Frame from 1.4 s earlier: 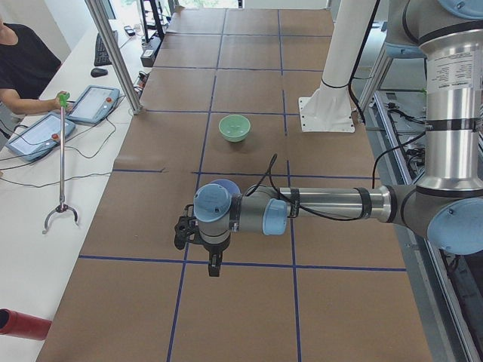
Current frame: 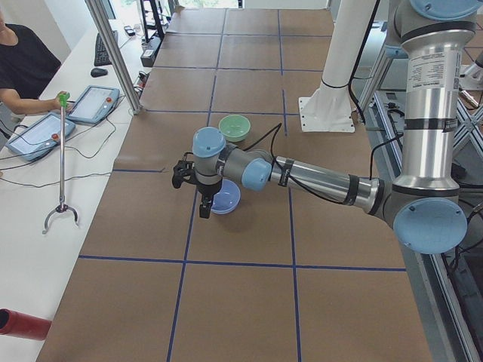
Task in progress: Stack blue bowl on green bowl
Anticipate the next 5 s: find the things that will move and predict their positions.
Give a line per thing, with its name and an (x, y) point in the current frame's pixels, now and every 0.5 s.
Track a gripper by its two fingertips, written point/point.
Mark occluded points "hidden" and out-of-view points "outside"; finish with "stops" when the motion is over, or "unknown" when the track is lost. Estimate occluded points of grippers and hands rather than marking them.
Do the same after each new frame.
blue bowl: (222, 197) (222, 197) (223, 196) (225, 195) (227, 194) (224, 181) (217, 160) (218, 138) (231, 117) (234, 117) (236, 117)
robot gripper: (204, 218)/(207, 210) (214, 216)/(216, 207) (219, 215)/(220, 206) (221, 214)/(223, 206) (223, 213)/(225, 206) (220, 199)/(221, 193) (213, 177)/(214, 171) (215, 154)/(216, 149) (231, 130)/(231, 126) (234, 130)/(234, 126) (236, 130)/(236, 126)

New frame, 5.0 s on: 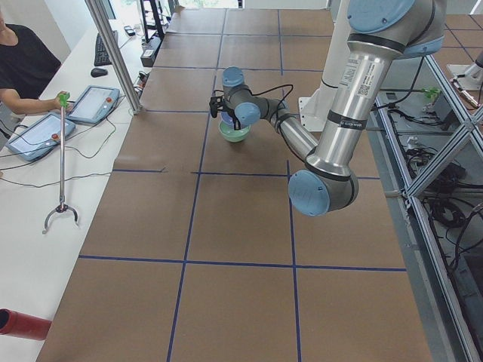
robot gripper: (236, 130)/(236, 126) (235, 133)/(235, 129) (235, 135)/(235, 130) (235, 137)/(235, 131) (228, 138)/(228, 132) (211, 152)/(214, 145) (195, 192)/(199, 186) (184, 233)/(189, 227) (204, 272)/(208, 265) (212, 280)/(215, 272) (214, 282)/(216, 274)

